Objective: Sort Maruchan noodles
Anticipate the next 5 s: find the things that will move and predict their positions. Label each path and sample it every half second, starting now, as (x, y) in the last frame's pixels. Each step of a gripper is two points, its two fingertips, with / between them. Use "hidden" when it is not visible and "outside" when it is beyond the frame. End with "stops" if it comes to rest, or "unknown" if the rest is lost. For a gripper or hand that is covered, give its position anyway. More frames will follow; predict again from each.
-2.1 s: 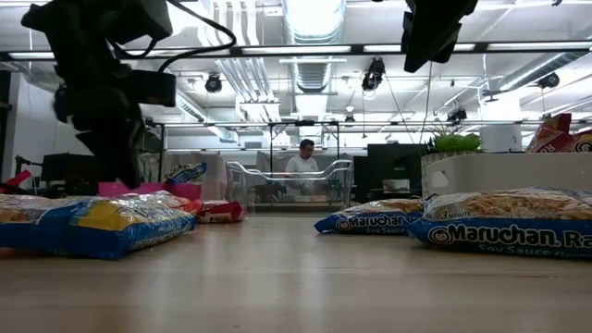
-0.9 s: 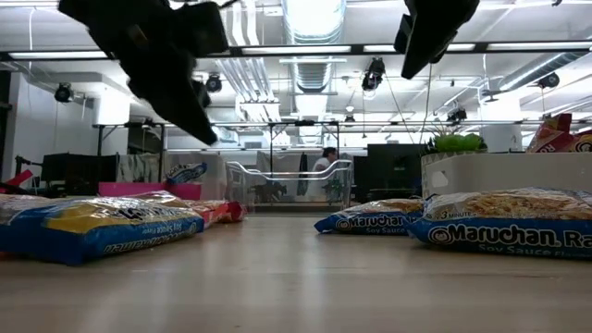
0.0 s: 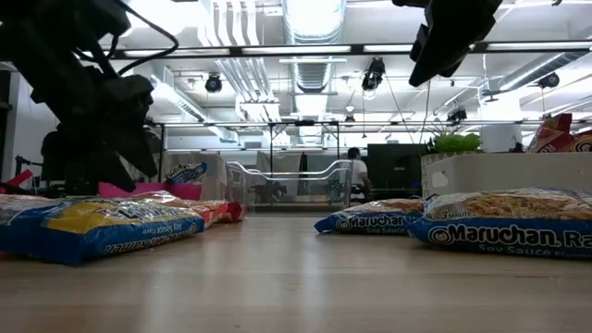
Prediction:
orange ramen packet: (174, 214) (176, 213) (187, 208) (219, 159) (248, 117) (262, 104) (259, 132) (255, 161) (254, 183) (253, 190) (253, 190)
robot's left gripper: (134, 189)/(152, 176) (131, 210)/(149, 203) (162, 204)/(164, 204) (202, 142)/(202, 142) (248, 83)/(248, 83) (258, 83)/(258, 83) (261, 124)/(261, 124) (259, 151)/(259, 151) (256, 163)/(256, 163) (254, 160)/(258, 163) (275, 131)/(278, 131)
robot's right gripper: (413, 83)/(413, 83) (408, 81)/(408, 81) (386, 69)/(386, 69) (380, 75)/(380, 75) (364, 81)/(364, 81) (362, 86)/(362, 86) (364, 89)/(364, 89) (367, 93)/(367, 93) (367, 93)/(367, 93) (367, 88)/(367, 88) (379, 74)/(379, 74)

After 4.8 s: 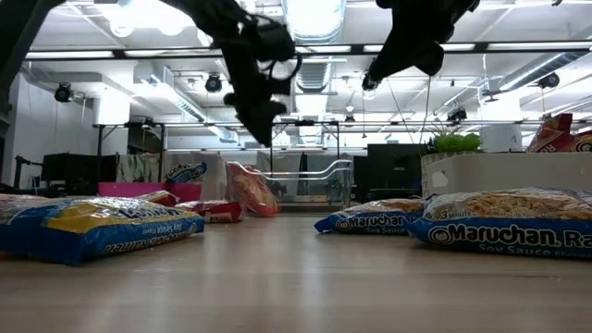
blue soy sauce ramen packet: (377, 217) (377, 217) (377, 217) (377, 217) (377, 217) (377, 217) (352, 215) (311, 210) (310, 186) (282, 194) (260, 210)
robot's left gripper: (261, 142)/(266, 145) (268, 111)/(267, 108) (246, 68)/(239, 63) (255, 37)/(249, 33) (253, 31)/(246, 28) (252, 33)/(245, 31) (252, 35)/(245, 32) (252, 35)/(245, 32) (252, 47)/(245, 43) (257, 75)/(251, 68) (247, 128)/(242, 124)
robot's right gripper: (373, 77)/(373, 77) (391, 85)/(391, 85) (370, 80)/(370, 80) (380, 122)/(380, 122) (381, 159)/(383, 161) (379, 164)/(379, 168) (379, 206)/(378, 203) (310, 216)/(313, 215) (312, 165)/(313, 166) (271, 170)/(276, 171) (317, 184)/(329, 186)

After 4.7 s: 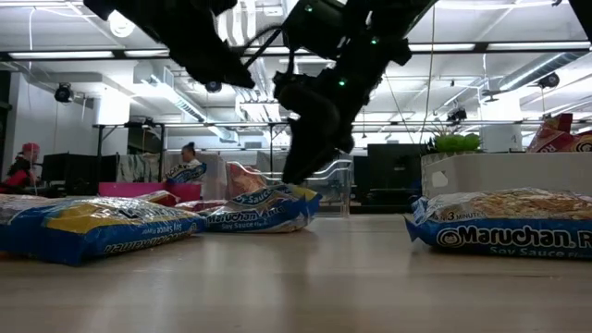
blue soy sauce ramen packet: (260, 210) (260, 210) (260, 210) (260, 209) (259, 207) (258, 208) (258, 208) (266, 186) (292, 126) (316, 88) (314, 90)
robot's left gripper: (250, 88)/(246, 81) (216, 176)/(209, 174) (212, 196)/(209, 195) (218, 202)/(217, 202) (226, 229)/(224, 229) (227, 227)/(226, 227) (228, 225)/(227, 225) (228, 177)/(225, 175) (228, 32)/(224, 25) (242, 50)/(234, 23) (261, 84)/(257, 59)
robot's right gripper: (285, 179)/(293, 181) (317, 176)/(330, 183) (300, 169)/(316, 180) (290, 184)/(310, 202) (272, 183)/(292, 207) (260, 176)/(276, 199) (253, 195)/(266, 213) (264, 185)/(264, 186) (297, 111)/(297, 112) (320, 71)/(320, 72) (317, 80)/(317, 80)

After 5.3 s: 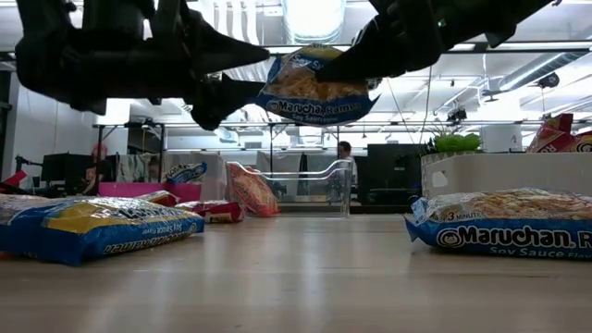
blue soy sauce ramen packet: (314, 86) (313, 83) (313, 84) (290, 75) (197, 102) (166, 126) (154, 148) (143, 168) (135, 182) (131, 188) (131, 188)
robot's left gripper: (272, 85)/(267, 56) (298, 88)/(296, 63) (297, 80)/(296, 74) (280, 59)/(280, 55) (188, 98)/(191, 99) (151, 128)/(153, 129) (145, 151)/(147, 152) (143, 157)/(146, 158) (140, 162)/(146, 165) (173, 127)/(178, 127) (221, 83)/(221, 79)
robot's right gripper: (316, 75)/(316, 75) (315, 72)/(315, 73) (316, 69)/(315, 71) (341, 34)/(344, 39) (361, 39)/(365, 43) (366, 69)/(369, 69) (367, 71)/(371, 72) (367, 71)/(371, 72) (367, 71)/(371, 71) (367, 70)/(370, 71) (363, 59)/(366, 69)

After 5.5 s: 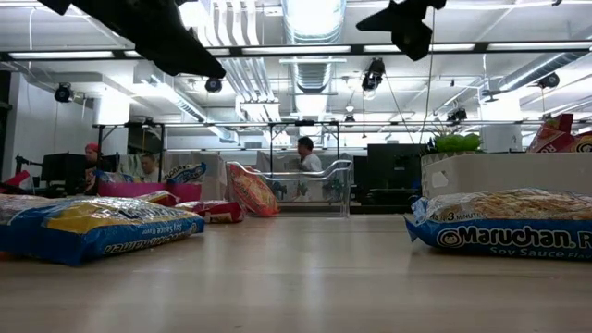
blue soy sauce ramen packet: (523, 224) (523, 224) (523, 224) (523, 224) (523, 224) (507, 224) (496, 224) (444, 222) (357, 218) (343, 217) (345, 216)
robot's left gripper: (223, 74)/(219, 69) (223, 76)/(219, 70) (224, 75)/(221, 68) (228, 68)/(225, 61) (228, 67)/(226, 60) (232, 62)/(229, 54) (231, 64)/(229, 56) (235, 56)/(234, 46) (265, 100)/(267, 87) (285, 157)/(295, 133) (293, 183)/(312, 157)
robot's right gripper: (357, 0)/(357, 26) (439, 65)/(441, 85) outside/(569, 89) outside/(577, 130) outside (417, 141)/(417, 141) outside (415, 192)/(415, 192) (404, 192)/(404, 192) (403, 231)/(403, 231) (405, 237)/(405, 237)

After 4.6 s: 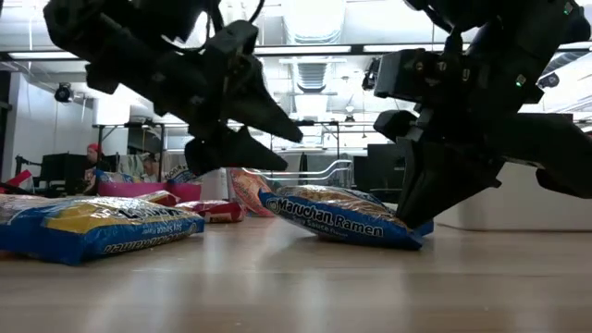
blue soy sauce ramen packet: (344, 216) (345, 216) (347, 215) (349, 214) (351, 214) (337, 179) (278, 141) (201, 130) (154, 137) (152, 164) (154, 179)
robot's left gripper: (286, 165)/(299, 139) (294, 190)/(314, 165) (305, 200)/(325, 175) (322, 214)/(341, 191) (327, 206)/(334, 197) (325, 153)/(325, 153) (259, 82)/(259, 82) (178, 87)/(178, 87) (153, 124)/(153, 124) (156, 156)/(156, 156) (166, 170)/(166, 170)
robot's right gripper: (404, 235)/(404, 235) (405, 237)/(405, 237) (406, 237)/(406, 237) (405, 237)/(405, 237) (407, 231)/(407, 231) (400, 123)/(399, 123) (391, 20)/(391, 20) (369, 25)/(369, 25) (365, 68)/(365, 68) (363, 91)/(363, 91) (360, 97)/(361, 97)

